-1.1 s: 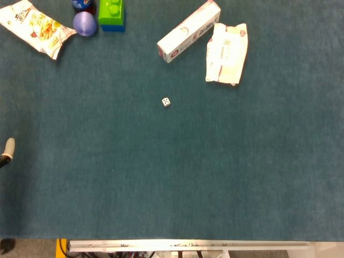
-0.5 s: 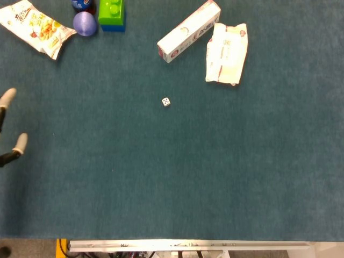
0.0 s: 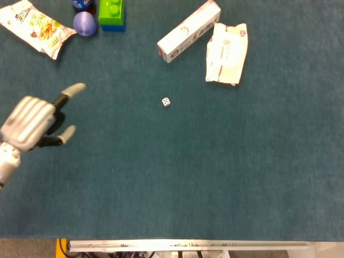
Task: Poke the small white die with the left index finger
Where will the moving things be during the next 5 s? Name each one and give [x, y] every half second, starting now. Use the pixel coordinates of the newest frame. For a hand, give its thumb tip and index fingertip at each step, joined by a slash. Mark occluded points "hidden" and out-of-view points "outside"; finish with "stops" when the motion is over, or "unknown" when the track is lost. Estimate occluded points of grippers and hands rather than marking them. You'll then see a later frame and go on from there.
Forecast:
small white die: [166, 102] [166, 102] [166, 102] [166, 102] [166, 102] [165, 102] [161, 104] [158, 104] [157, 106] [154, 108] [151, 110]
left robot hand: [74, 127]/[84, 86] [110, 117]/[135, 94] [130, 110]/[155, 94] [142, 102]/[164, 87] [152, 106]/[175, 94] [152, 111]/[174, 99] [144, 113]/[165, 100] [142, 113]/[163, 99] [142, 114]/[163, 100] [135, 115]/[156, 99] [126, 115]/[146, 97]

